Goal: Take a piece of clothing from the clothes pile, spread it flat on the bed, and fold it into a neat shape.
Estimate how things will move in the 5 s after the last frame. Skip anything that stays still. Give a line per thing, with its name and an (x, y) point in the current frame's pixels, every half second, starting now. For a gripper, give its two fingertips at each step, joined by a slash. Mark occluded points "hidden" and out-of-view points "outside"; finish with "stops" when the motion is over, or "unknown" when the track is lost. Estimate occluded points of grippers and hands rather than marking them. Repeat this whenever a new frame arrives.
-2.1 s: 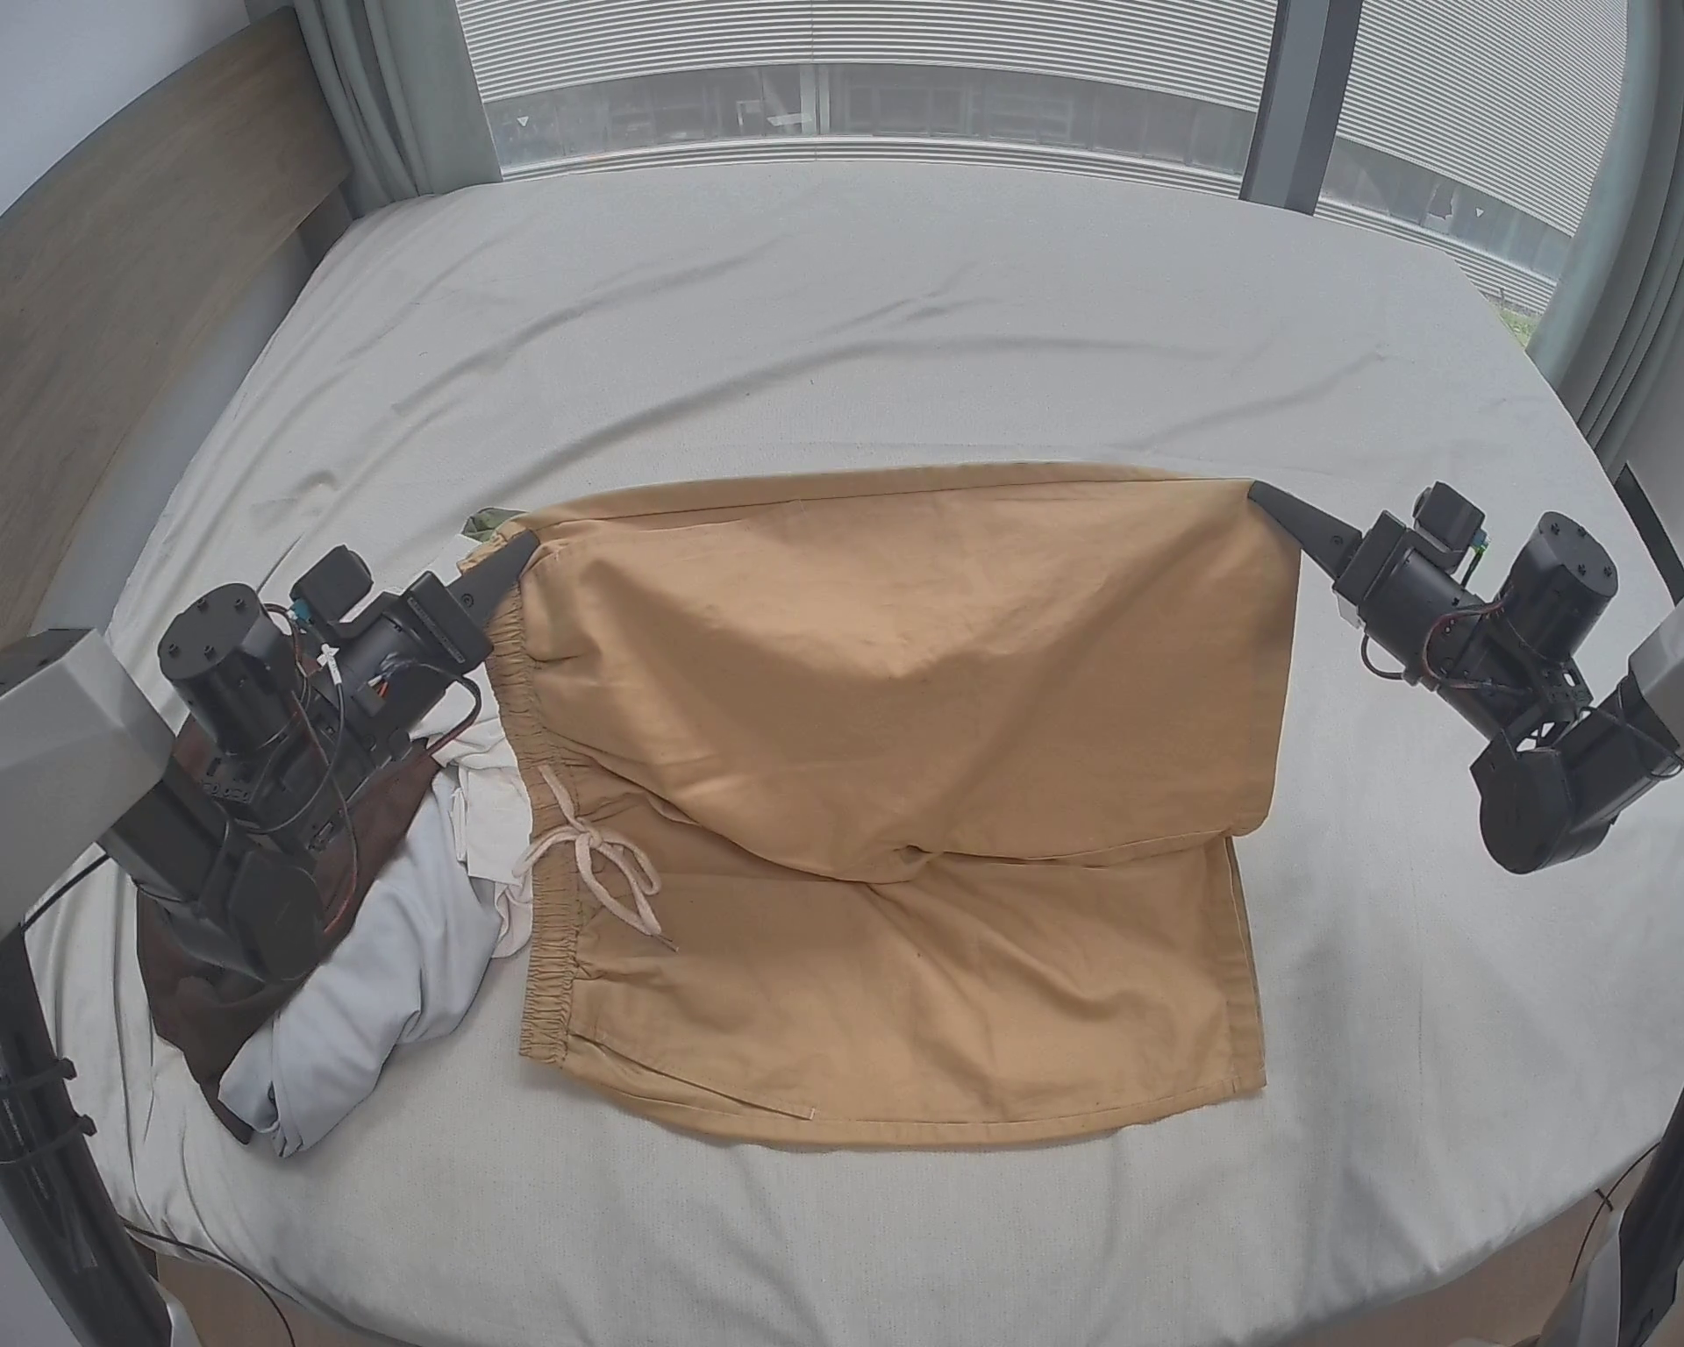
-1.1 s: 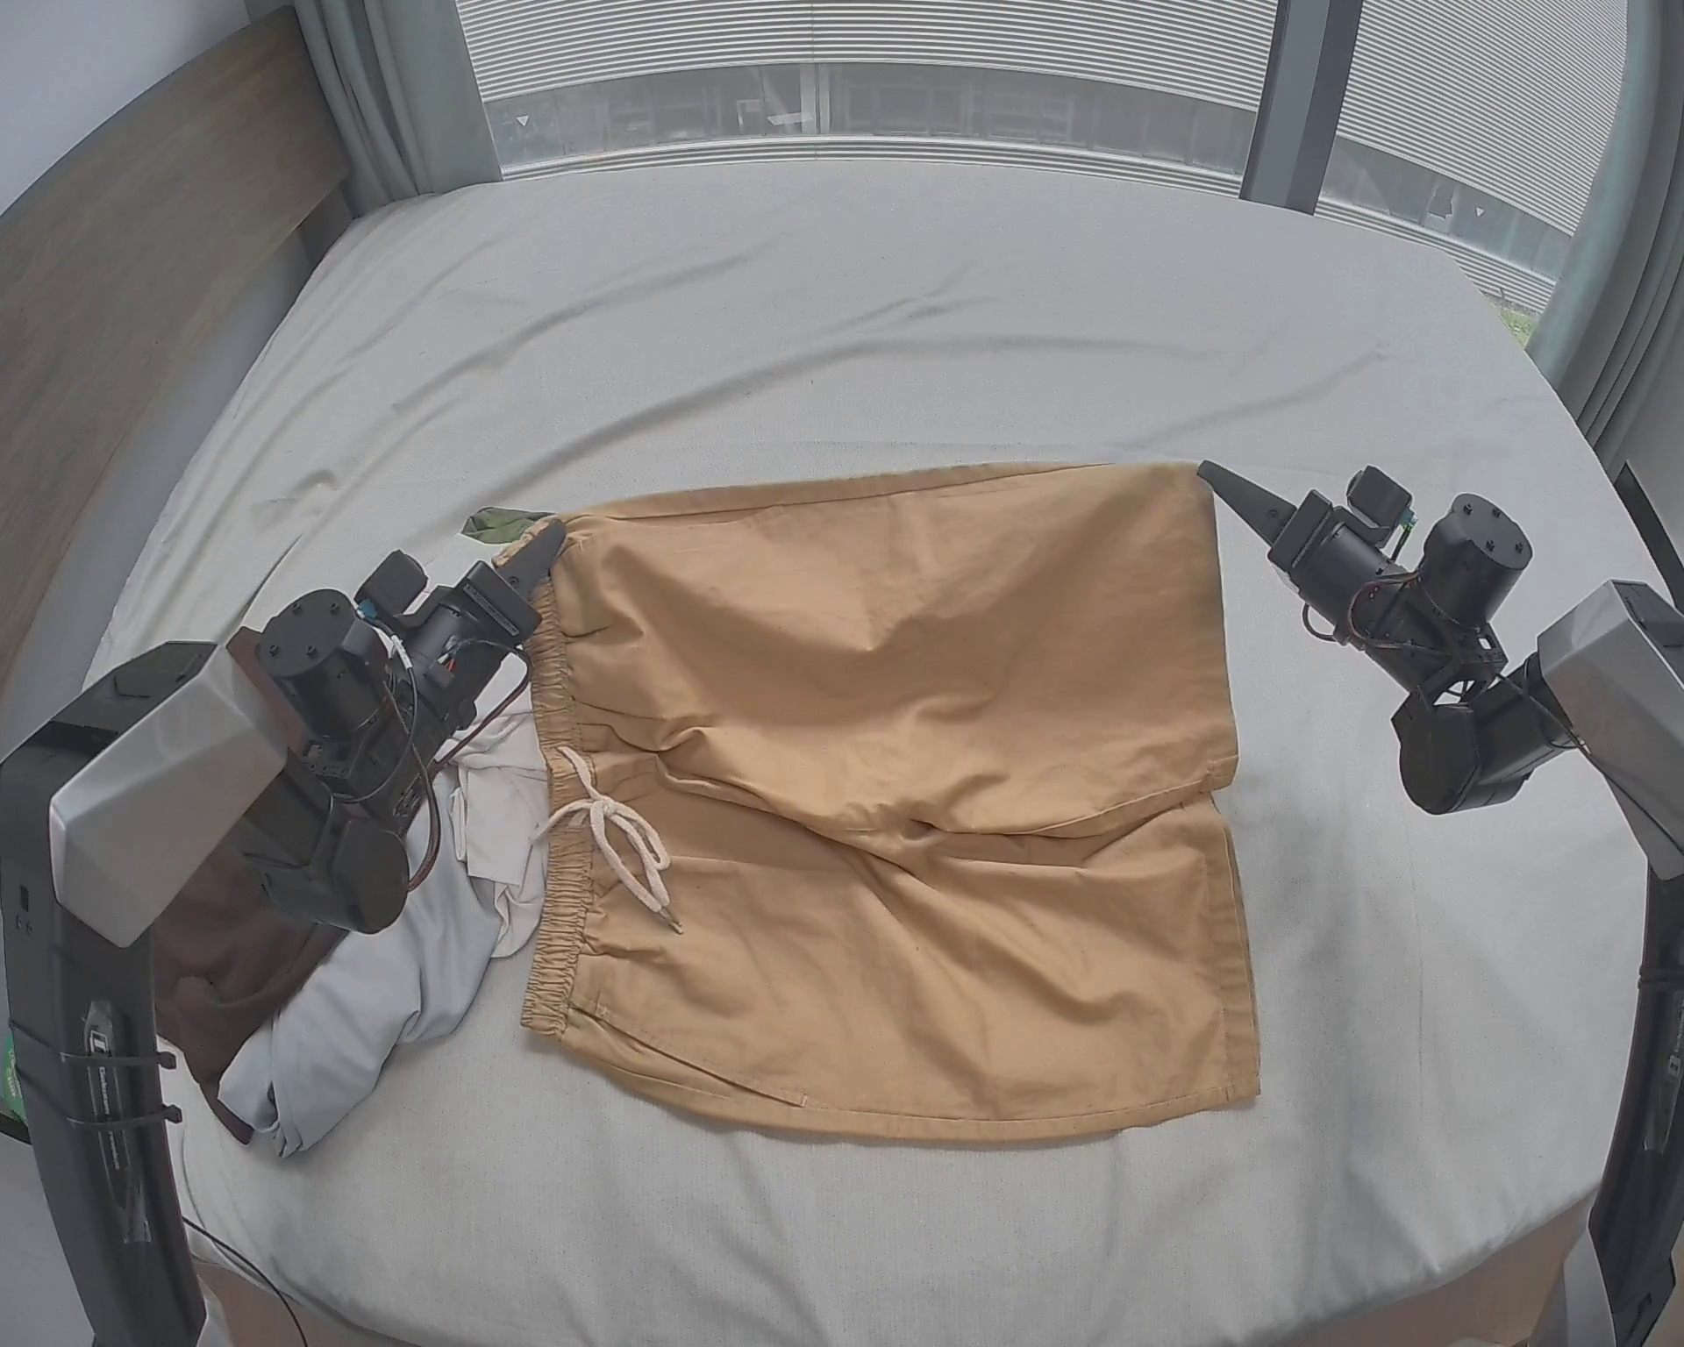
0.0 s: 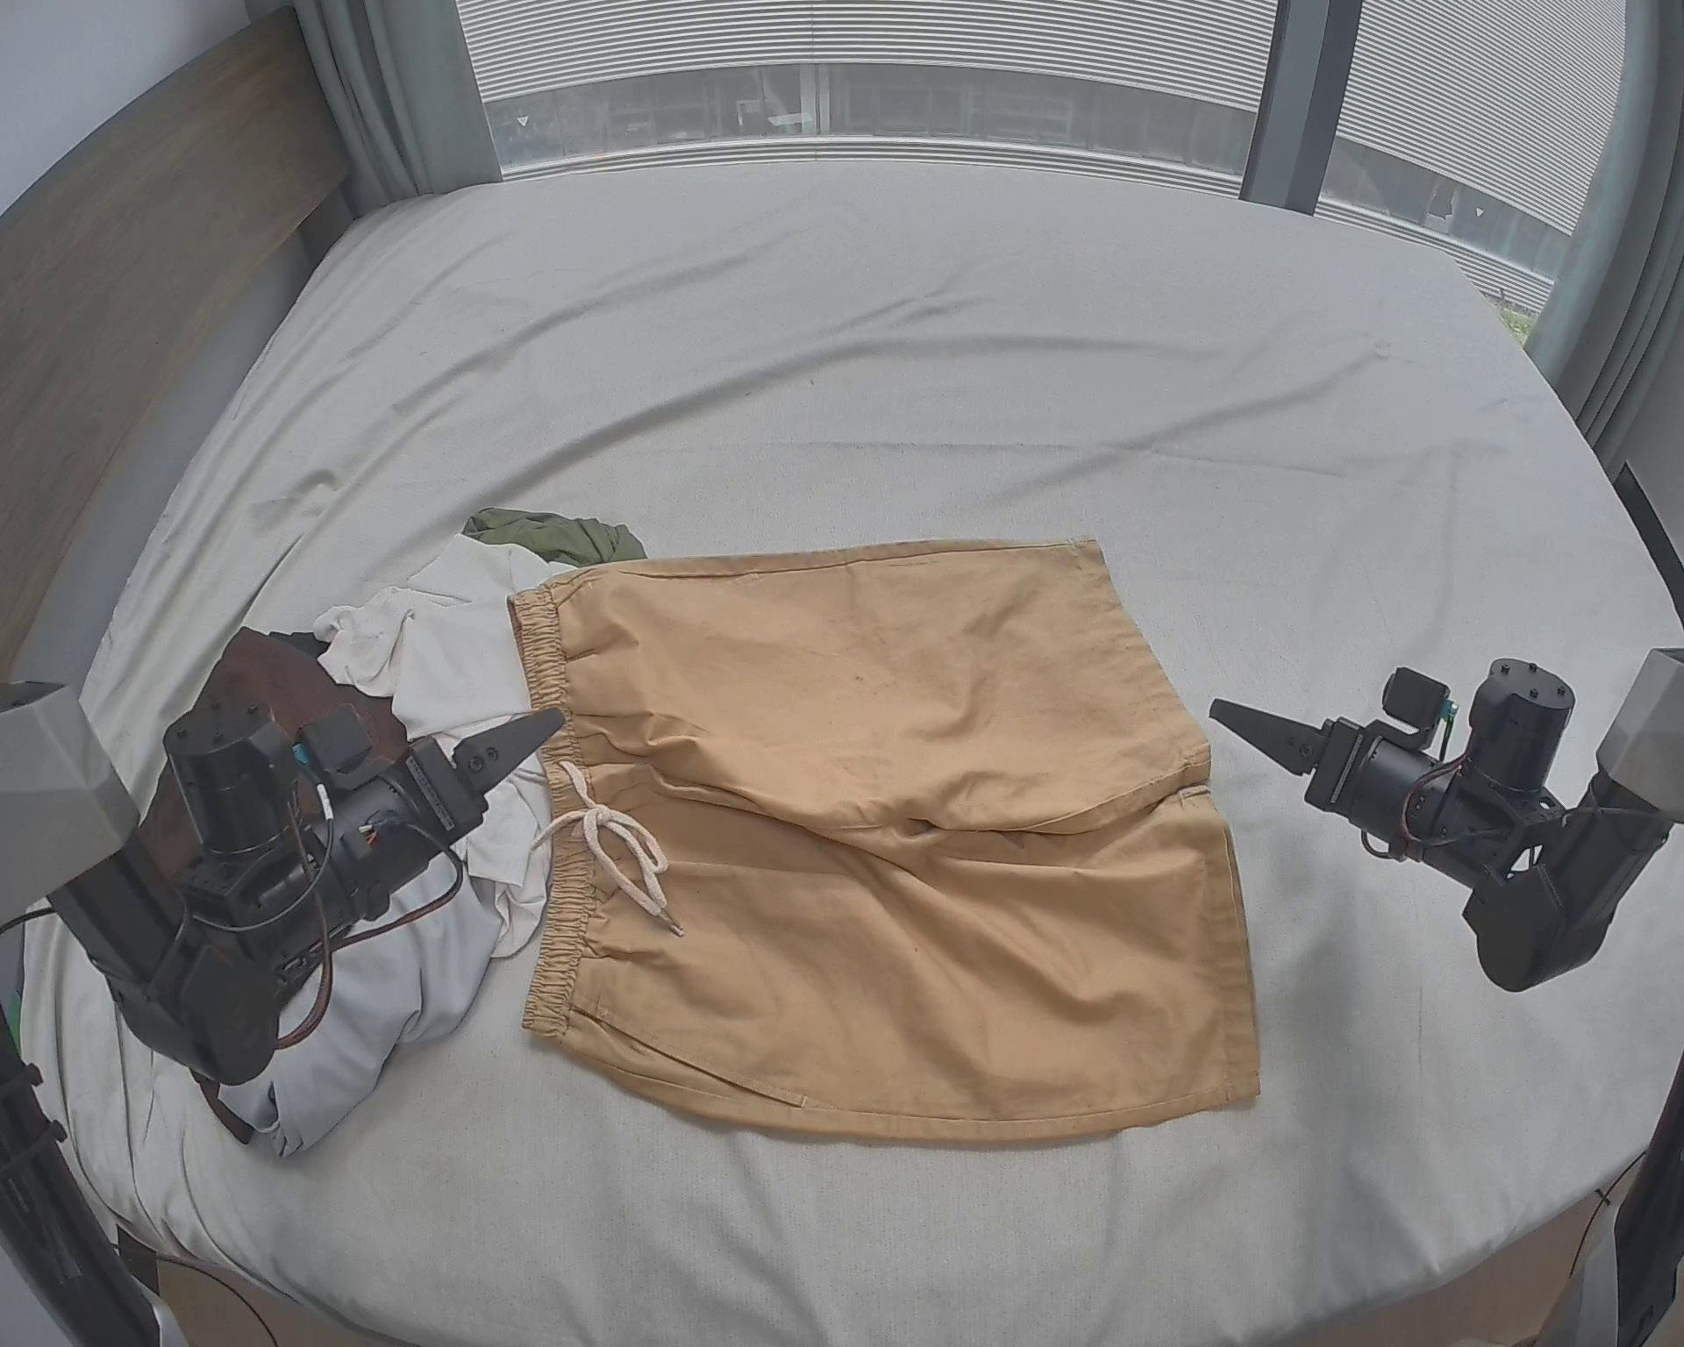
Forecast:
robot's left gripper: (487, 773)/(554, 725) (478, 894)/(559, 878) (495, 983)/(577, 970) (510, 1019)/(590, 998) (530, 1025)/(593, 1007) (558, 1005)/(564, 1003) (563, 1019)/(569, 1018) (565, 1034)/(571, 1033) stops
robot's right gripper: (1221, 702)/(1271, 720) (1205, 732)/(1254, 742) (1196, 731)/(1245, 738) (1191, 734)/(1241, 740) (1190, 735)/(1240, 742) (1190, 776)/(1245, 770) (1201, 987)/(1268, 958) (1213, 1063)/(1281, 1035) (1196, 1082)/(1264, 1052) (1189, 1094)/(1243, 1071) (1214, 1090)/(1218, 1088)

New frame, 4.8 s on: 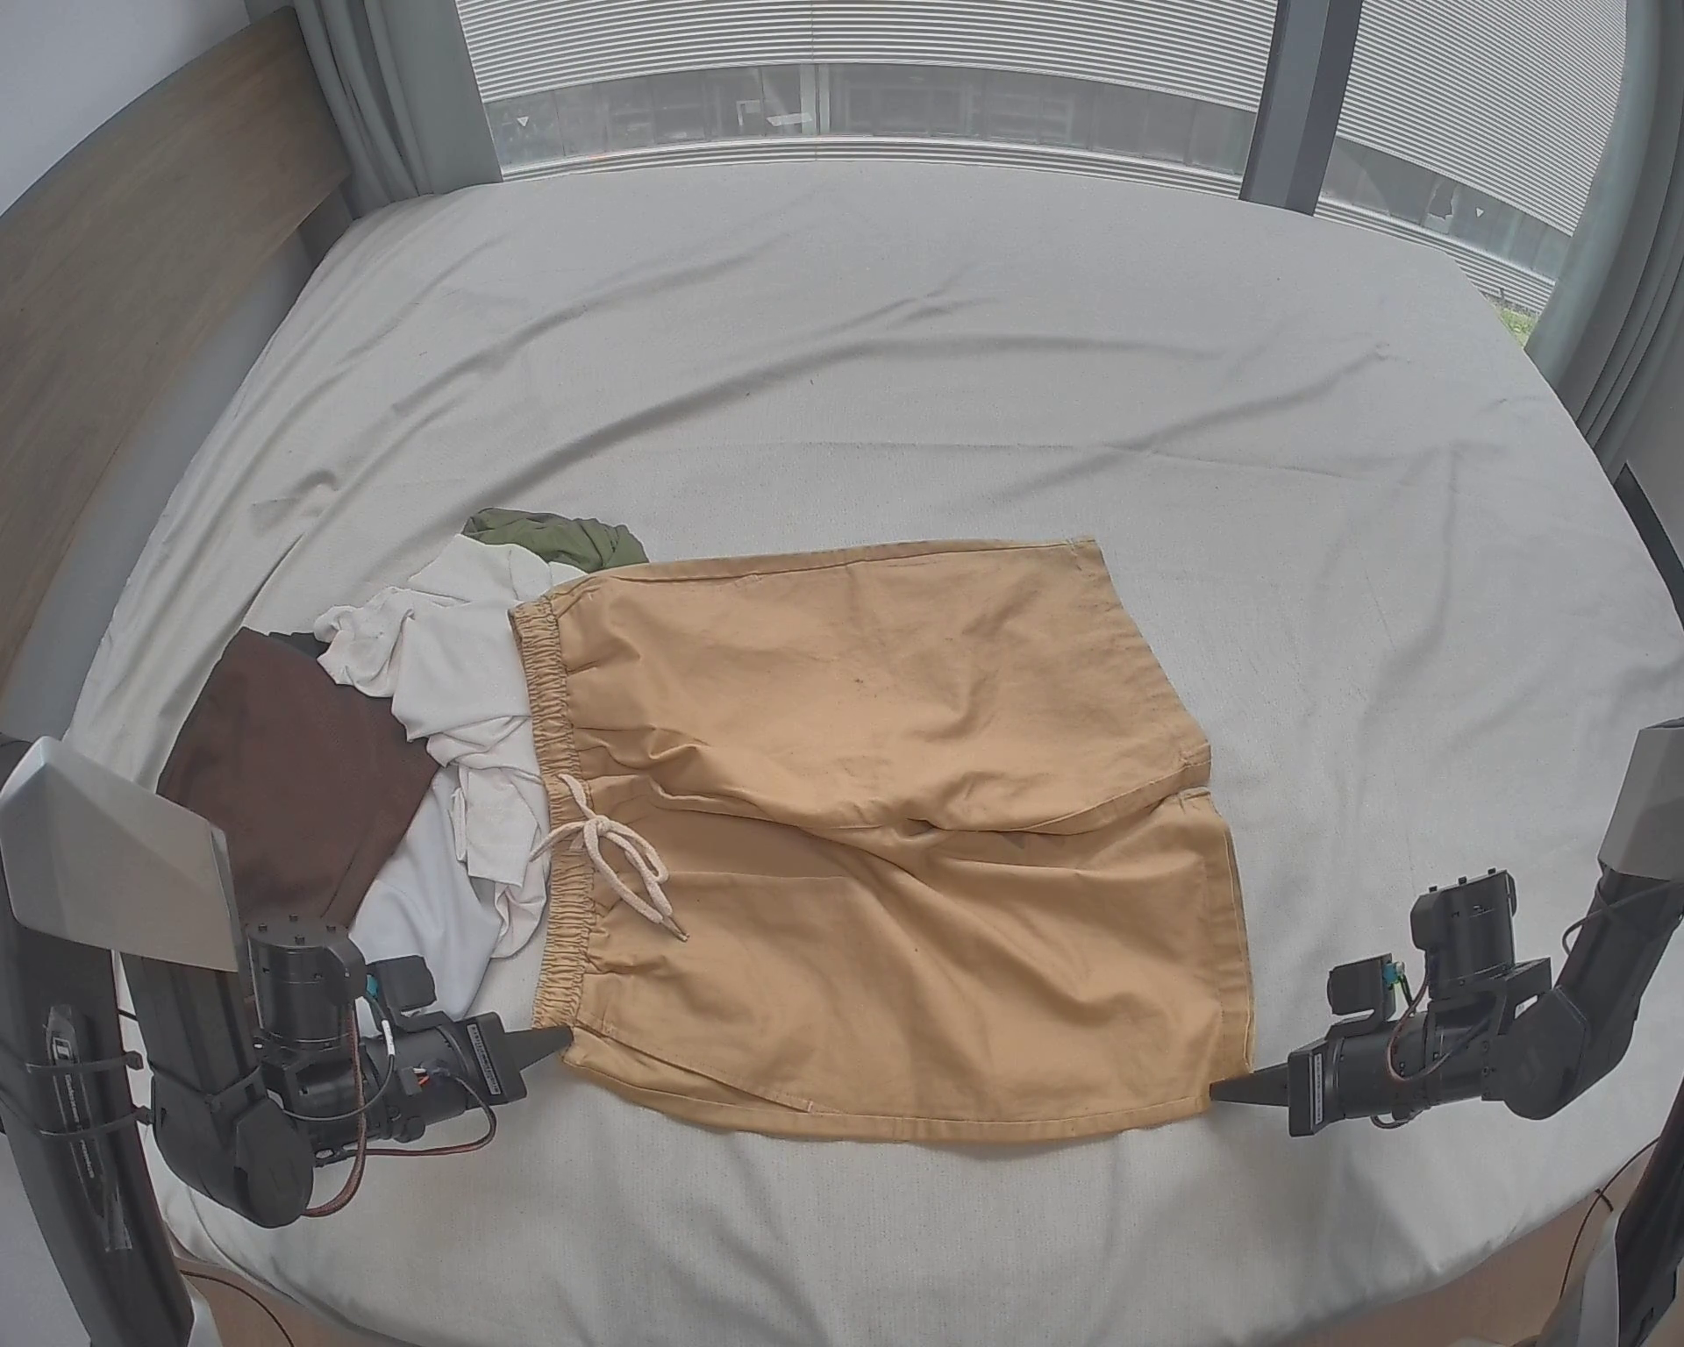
tan drawstring shorts: (879, 842) (874, 858) (874, 887) (876, 906) (868, 862) (868, 809) (874, 786) (879, 768) (879, 753) (885, 730) (891, 707)
robot's left gripper: (562, 1037)/(568, 1035) (545, 1083)/(551, 1083) (529, 1130)/(536, 1131) (530, 1164)/(537, 1165) (536, 1043)/(542, 1043) (535, 913)/(540, 912) (522, 845)/(527, 843) (529, 824)/(535, 821) (520, 786)/(526, 782) (514, 763)/(519, 759) (503, 733)/(508, 729)
robot's right gripper: (1214, 1083)/(1218, 1081) (1214, 1130)/(1218, 1128) (1221, 1151)/(1224, 1149) (1228, 1172)/(1232, 1169) (1216, 960)/(1219, 957) (1213, 805)/(1216, 803) (1206, 730)/(1210, 729) (1187, 589)/(1190, 589) (1170, 557)/(1173, 557) (1162, 521)/(1165, 522) (1140, 472)/(1144, 472)

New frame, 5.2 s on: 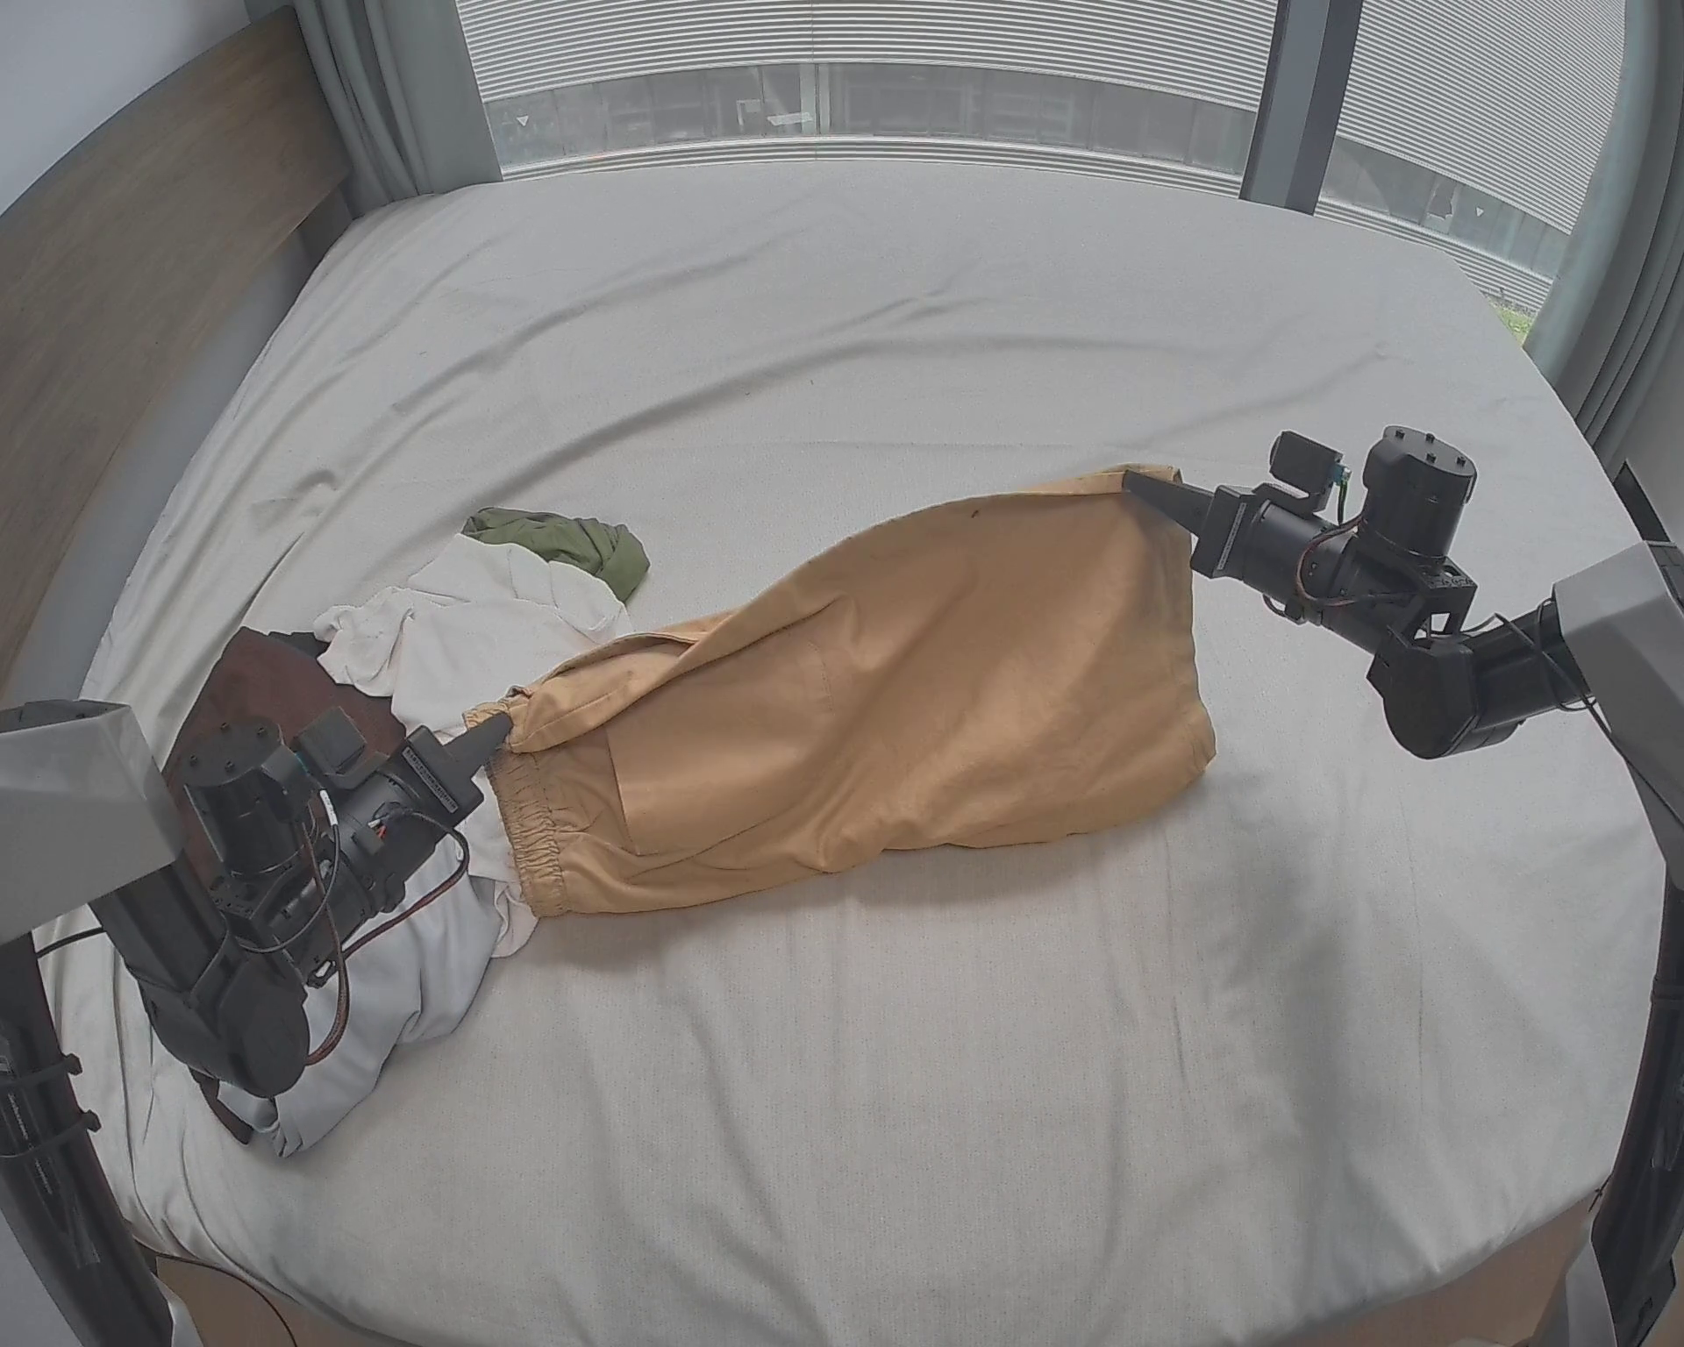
tan drawstring shorts: (892, 700) (884, 700) (859, 718) (845, 729) stops
robot's left gripper: (501, 725)/(506, 720) (500, 710)/(505, 705) (491, 714)/(514, 690) (442, 707)/(500, 640) (472, 709)/(528, 644) (483, 709)/(557, 675) (485, 720)/(561, 690) (487, 734)/(563, 705) stops
robot's right gripper: (1130, 468)/(1134, 469) (1110, 483)/(1114, 484) (1095, 490)/(1108, 490) (1076, 464)/(1146, 471) (1116, 531)/(1183, 537) (1133, 624)/(1193, 628) (1123, 742)/(1187, 753) (1126, 803)/(1195, 821) (1079, 764)/(1146, 797) (1059, 711)/(1113, 765) (1041, 715)/(1092, 771)

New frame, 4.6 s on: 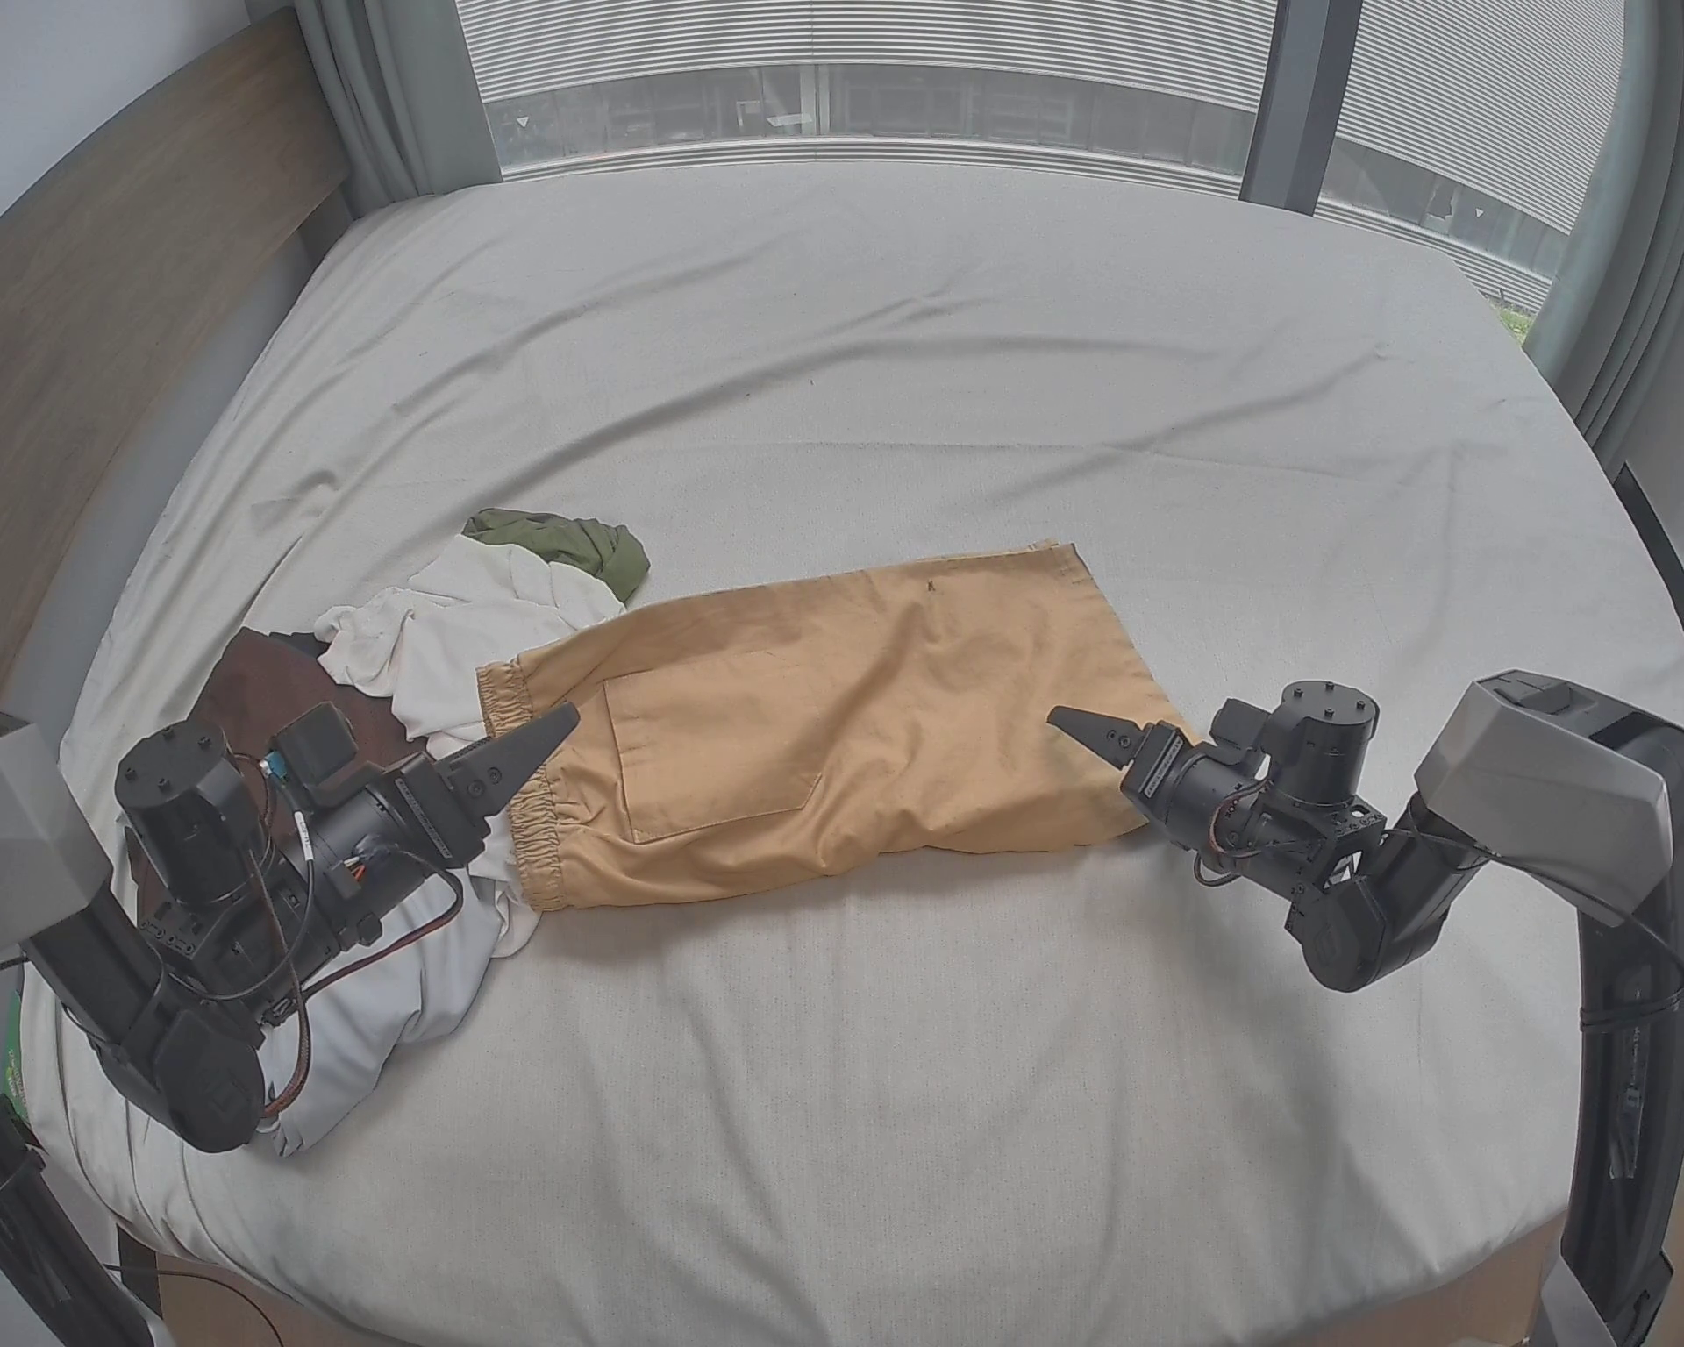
tan drawstring shorts: (845, 729) (846, 730) (847, 731) (854, 756) (882, 792) (929, 845) (966, 879) stops
robot's left gripper: (492, 740)/(569, 711) (490, 736)/(566, 707) (487, 733)/(562, 703) (490, 736)/(566, 706) (490, 734)/(566, 704) (491, 735)/(567, 705) (495, 741)/(571, 712) (521, 781)/(600, 757) (527, 789)/(606, 764) (540, 832)/(619, 810) (572, 920)/(651, 897)
robot's right gripper: (1054, 711)/(1109, 766) (1046, 726)/(1086, 770) (1060, 772)/(1063, 775) (1065, 810)/(1069, 812) (1109, 859)/(1113, 860) (1159, 934)/(1164, 935) (1203, 971)/(1208, 971) (1173, 969)/(1254, 973) (1264, 865)/(1346, 877) (1186, 788)/(1267, 786) (1106, 815)/(1191, 803)

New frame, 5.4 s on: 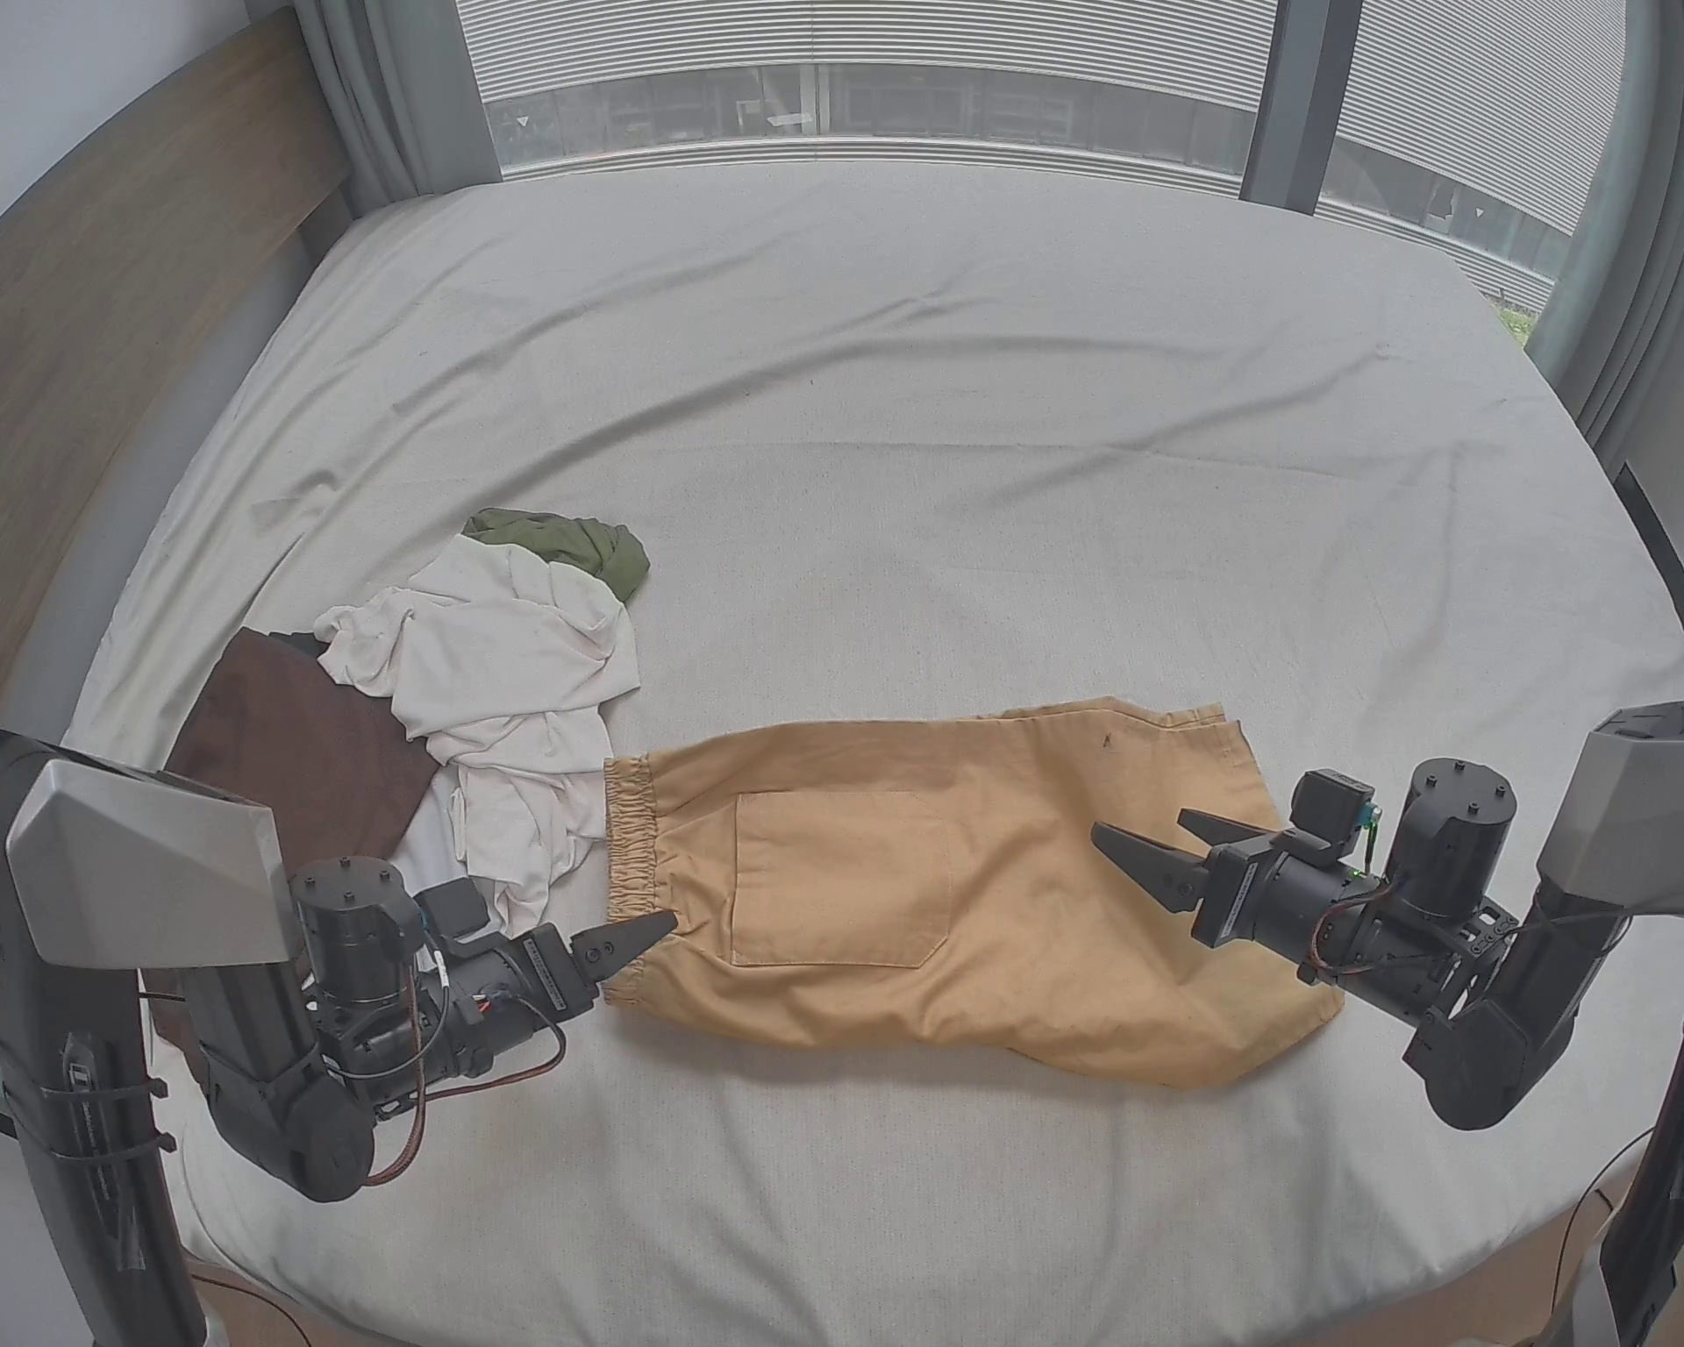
tan drawstring shorts: (974, 889) (974, 889) (974, 889) (974, 889) (950, 892) (897, 897) (870, 902) (887, 903) (928, 894) (965, 893) (1002, 892)
robot's left gripper: (597, 953)/(672, 920) (642, 970)/(710, 924) (668, 916)/(719, 847) (690, 880)/(697, 870) (641, 875)/(648, 863) (561, 857)/(568, 845) (541, 860)/(549, 849) (622, 850)/(630, 841) (734, 823)/(744, 814) (844, 805)/(856, 797) (948, 799)/(961, 791)
robot's right gripper: (1101, 821)/(1186, 808) (1095, 830)/(1180, 816) (1094, 833)/(1180, 818) (1094, 832)/(1180, 817) (1088, 846)/(1174, 830) (1076, 866)/(1163, 848) (1060, 879)/(1148, 858) (1053, 881)/(1140, 860) (1063, 855)/(1150, 835) (1079, 819)/(1165, 803) (1105, 763)/(1187, 753)

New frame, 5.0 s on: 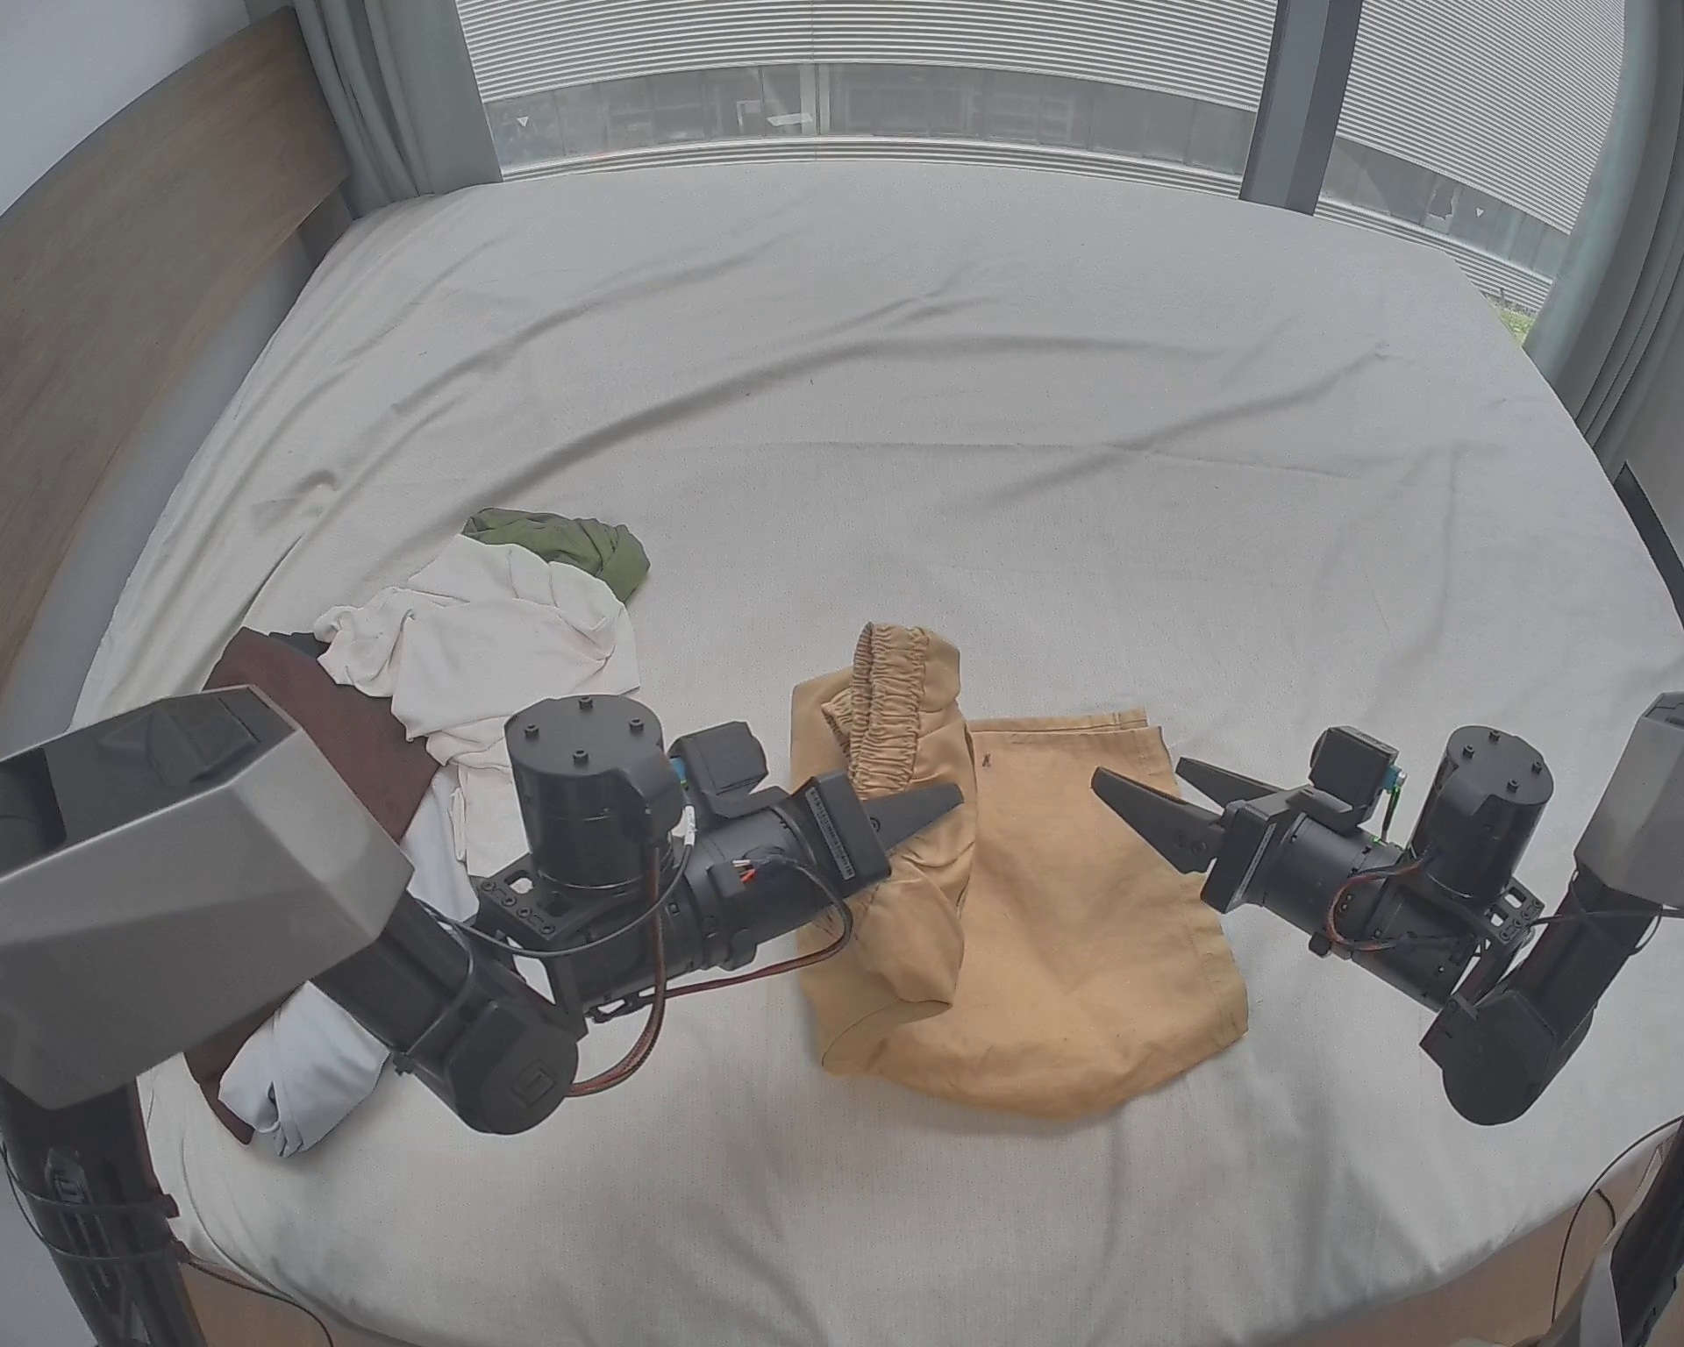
tan drawstring shorts: (1002, 892) (1022, 894) (1027, 904) (1028, 913) (1026, 913) (1026, 913) (1026, 913) (1027, 913) (1030, 913) stops
robot's left gripper: (948, 799)/(961, 791) (1020, 799)/(1034, 791) (1044, 814)/(1066, 803) (1026, 838)/(1130, 787) (918, 829)/(1021, 772) (696, 785)/(771, 725) (610, 814)/(688, 782) (614, 835)/(694, 805) (622, 841)/(701, 817) (627, 854)/(707, 831) (627, 855)/(707, 832)
robot's right gripper: (1105, 763)/(1187, 753) (1118, 740)/(1199, 734) (1123, 733)/(1203, 728) (1131, 732)/(1211, 728) (1127, 745)/(1207, 739) (1121, 828)/(1203, 818) (1126, 917)/(1209, 909) (1125, 940)/(1188, 935) (1165, 930)/(1174, 930) (1199, 924)/(1208, 924) (1161, 930)/(1240, 927)

